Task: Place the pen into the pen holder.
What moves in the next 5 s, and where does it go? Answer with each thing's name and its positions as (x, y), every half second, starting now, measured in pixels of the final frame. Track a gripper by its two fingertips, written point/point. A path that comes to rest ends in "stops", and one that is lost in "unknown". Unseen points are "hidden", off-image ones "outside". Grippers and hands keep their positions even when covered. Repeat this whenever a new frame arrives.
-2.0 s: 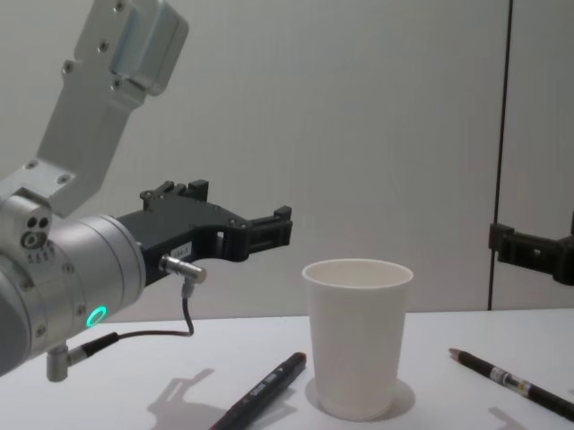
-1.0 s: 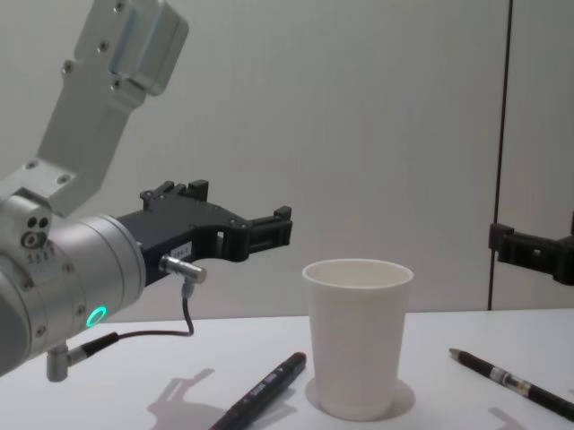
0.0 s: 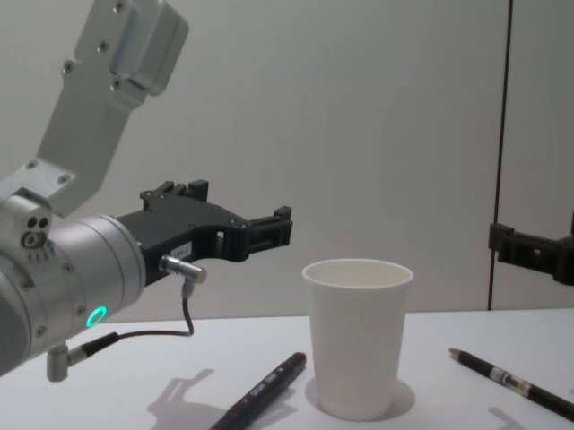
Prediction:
right gripper: (496, 236)/(572, 220) (491, 234)/(569, 216) (491, 245)/(555, 225) (484, 268)/(542, 254) (465, 301)/(518, 289) (457, 325)/(507, 310) (452, 347)/(499, 328) (447, 368)/(490, 347) (446, 373)/(487, 352) stops

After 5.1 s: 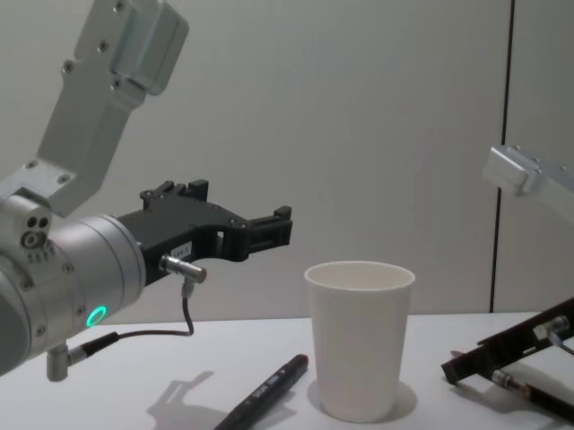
black ballpoint pen: (520, 388) (520, 388) (520, 388) (520, 388) (519, 389) (518, 388) (518, 386) (511, 368) (479, 301) (440, 216) (396, 130)
right gripper: (448, 372)/(483, 355) (451, 371)/(481, 357) (455, 370)/(478, 357) (458, 368)/(475, 359) (461, 367)/(473, 360) (464, 366)/(471, 361) (463, 364)/(470, 359) (458, 347)/(465, 342) (434, 278)/(441, 273) (401, 189)/(408, 184) (360, 92)/(368, 89)

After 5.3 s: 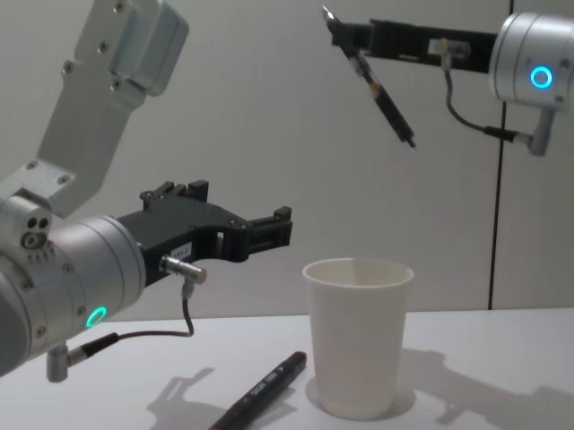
black ballpoint pen: (369, 78) (351, 109) (342, 151) (318, 177) (316, 195) (337, 217) (343, 243) (338, 295) (332, 322) stops
right gripper: (335, 34)/(343, 31) (315, 61)/(324, 57) (309, 107)/(321, 102) (286, 134)/(301, 128) (284, 155)/(300, 149) (304, 176)/(319, 170) (312, 190)/(330, 184) (308, 199)/(341, 190) (299, 203)/(353, 190) (319, 169)/(383, 153) (386, 71)/(456, 53)

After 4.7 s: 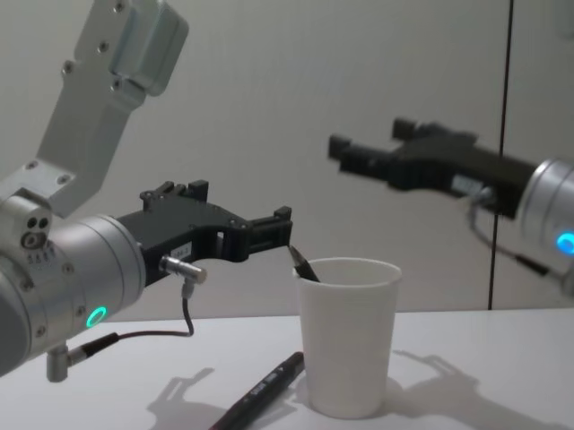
left gripper: (201, 191)/(283, 217) (201, 191)/(283, 217) (201, 191)/(283, 217) (201, 191)/(283, 217) (201, 191)/(283, 217) (201, 191)/(283, 217) (201, 191)/(283, 217) (195, 194)/(279, 219) (168, 212)/(254, 233) (117, 236)/(209, 251) (121, 281)/(213, 302)
right gripper: (335, 147)/(399, 129) (420, 21)/(493, 3) outside outside (471, 34)/(547, 32) (452, 117)/(519, 112) (456, 159)/(520, 159) (481, 147)/(546, 152) (492, 139)/(555, 146) (496, 137)/(559, 143) (496, 136)/(560, 142)

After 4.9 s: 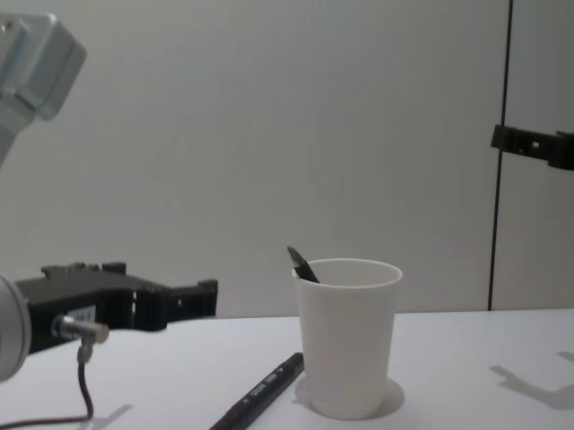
left gripper: (117, 272)/(209, 291) (140, 314)/(230, 344) (148, 341)/(239, 376) (170, 360)/(260, 398) (189, 364)/(278, 401) (190, 379)/(281, 415) (191, 391)/(282, 423) (191, 400)/(282, 428) (194, 402)/(281, 428) (209, 407)/(267, 427) (222, 411)/(251, 423)

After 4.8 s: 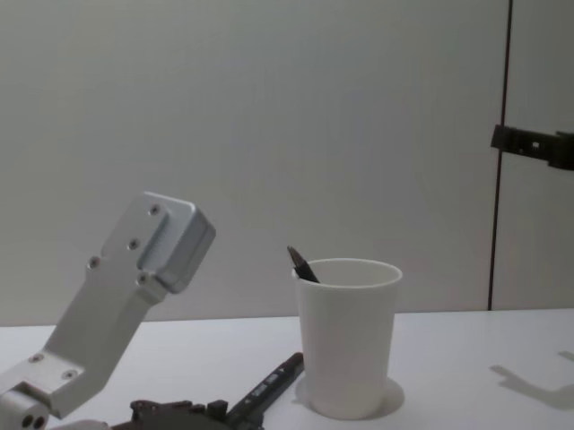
black marker with red ends: (253, 400) (261, 402) (259, 400) (231, 338) (214, 227) (217, 95) (217, 27) (215, 71) (209, 148) (206, 157) (204, 103)
left gripper: (221, 410)/(255, 424) (225, 413)/(246, 422) (223, 410)/(244, 419) (196, 348)/(216, 357) (178, 239)/(200, 248) (181, 108)/(204, 116) (181, 36)/(205, 44) (179, 82)/(203, 89) (176, 158)/(199, 165) (174, 168)/(197, 174) (171, 114)/(195, 121)
right gripper: (496, 136)/(560, 142) (496, 136)/(560, 142) (496, 136)/(560, 142) (496, 136)/(560, 142) (496, 136)/(560, 142) (496, 136)/(560, 142) (496, 136)/(560, 142) (491, 134)/(555, 140) (455, 109)/(515, 132) (406, 61)/(456, 108) (379, 47)/(425, 101)

